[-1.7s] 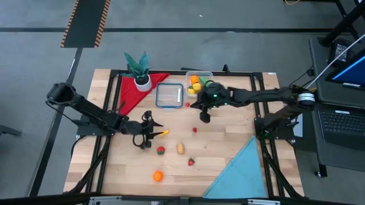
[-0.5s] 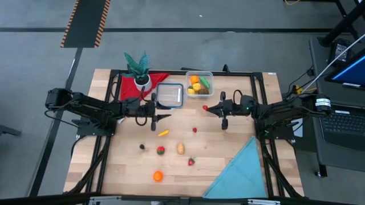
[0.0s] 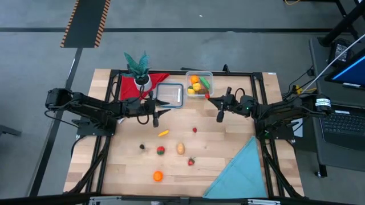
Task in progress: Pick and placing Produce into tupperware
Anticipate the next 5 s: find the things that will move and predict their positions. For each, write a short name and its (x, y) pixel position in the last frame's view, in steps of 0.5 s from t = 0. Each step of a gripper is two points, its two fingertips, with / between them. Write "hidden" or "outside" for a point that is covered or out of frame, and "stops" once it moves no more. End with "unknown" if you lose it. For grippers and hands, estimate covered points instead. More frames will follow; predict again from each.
bright red raspberry: (207, 96) (207, 95) (205, 93) (206, 83) (206, 78) (203, 76) (202, 79) (202, 83) (202, 85) hidden hidden
robot's right gripper: (208, 99)/(208, 99) (208, 98)/(208, 98) (206, 99)/(206, 99) (207, 83)/(207, 83) (208, 82)/(208, 82) (205, 79)/(205, 79) (203, 79)/(203, 79) (205, 85)/(205, 85) (205, 87)/(205, 87) (202, 85)/(205, 82) (201, 94)/(203, 90)

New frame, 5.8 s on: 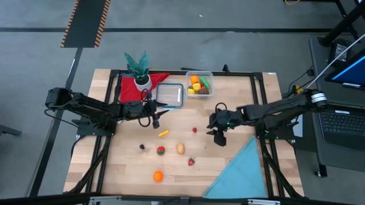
dark red raspberry: (194, 130) (194, 130) (194, 130) (194, 130) (194, 130) (194, 130) (194, 130) (194, 130) (194, 131) (199, 124) (203, 116)
robot's right gripper: (207, 133)/(207, 128) (201, 135)/(201, 129) (200, 132)/(200, 126) (196, 135)/(197, 127) (193, 136)/(194, 128) (193, 133)/(195, 126) (194, 135)/(196, 128) (194, 135)/(195, 128) (194, 133)/(194, 129) (191, 128)/(192, 124) (197, 113)/(198, 110)

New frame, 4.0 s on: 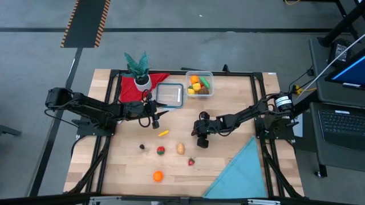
dark red raspberry: (194, 131) (199, 124) (203, 116) (206, 111) (207, 113) (208, 108) (209, 98) (210, 88) (208, 80) (202, 74) hidden
robot's right gripper: (194, 133)/(194, 129) (191, 128)/(192, 124) (197, 113)/(198, 110) (204, 112)/(205, 109) (205, 117)/(205, 114) (207, 101)/(208, 98) (208, 98)/(210, 95) (208, 89)/(210, 86) (207, 81)/(210, 78) (199, 74)/(201, 72) (199, 81)/(201, 79)

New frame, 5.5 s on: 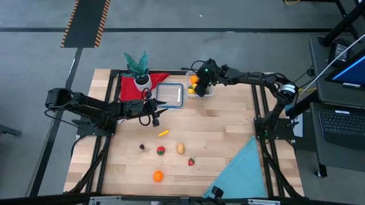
robot's left gripper: (167, 103)/(168, 108) (167, 103)/(168, 108) (166, 104)/(168, 109) (166, 104)/(168, 109) (163, 110)/(164, 115) (149, 128)/(148, 133) (142, 134)/(141, 140) (140, 139)/(139, 145) (141, 140)/(140, 145) (141, 140)/(140, 146) (141, 145)/(139, 149)
robot's right gripper: (197, 83)/(199, 81) (191, 82)/(193, 79) (190, 82)/(192, 79) (190, 81)/(193, 77) (188, 85)/(190, 80) (193, 105)/(194, 99) (192, 111)/(192, 104) (192, 111)/(192, 104) (192, 111)/(192, 104) (192, 111)/(192, 104) (190, 114)/(191, 107)

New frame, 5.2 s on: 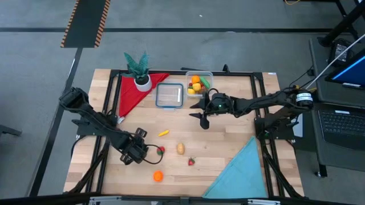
blackberry: hidden hidden hidden hidden hidden hidden hidden (165, 126) (167, 118) (169, 111) (175, 108)
robot's left gripper: (141, 144)/(139, 149) (145, 145)/(142, 149) (144, 144)/(141, 149) (144, 145)/(142, 149) (143, 145)/(141, 148) (143, 144)/(142, 147) (153, 141)/(152, 144) (167, 125)/(166, 128) (170, 116)/(170, 119) (171, 110)/(171, 113) (177, 105)/(177, 108)
robot's right gripper: (189, 115)/(190, 108) (189, 115)/(189, 109) (189, 116)/(189, 109) (189, 116)/(189, 109) (188, 116)/(189, 109) (189, 116)/(189, 109) (189, 116)/(190, 110) (189, 117)/(190, 111) (190, 117)/(190, 111) (186, 113)/(186, 104) (184, 114)/(183, 105)

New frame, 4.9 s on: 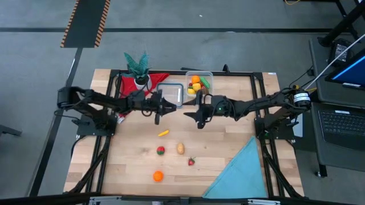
blackberry: (175, 108) (178, 107) (181, 107) (184, 107) (184, 108) (184, 108) (185, 105) (186, 104) (190, 100) (194, 94) (194, 93)
robot's left gripper: (176, 107)/(176, 110) (183, 105)/(182, 108) (186, 105)/(186, 108) (186, 106)/(186, 109) (187, 107)/(186, 110) (187, 106)/(186, 111) (184, 105)/(181, 110) (175, 102)/(174, 106) (160, 98)/(160, 102) stops
robot's right gripper: (184, 114)/(183, 105) (183, 112)/(183, 104) (183, 112)/(182, 104) (183, 111)/(183, 104) (183, 110)/(183, 106) (183, 110)/(183, 105) (183, 108)/(183, 104) (185, 107)/(185, 102) (188, 103)/(189, 99) (193, 94)/(194, 90) (194, 93)/(194, 90)

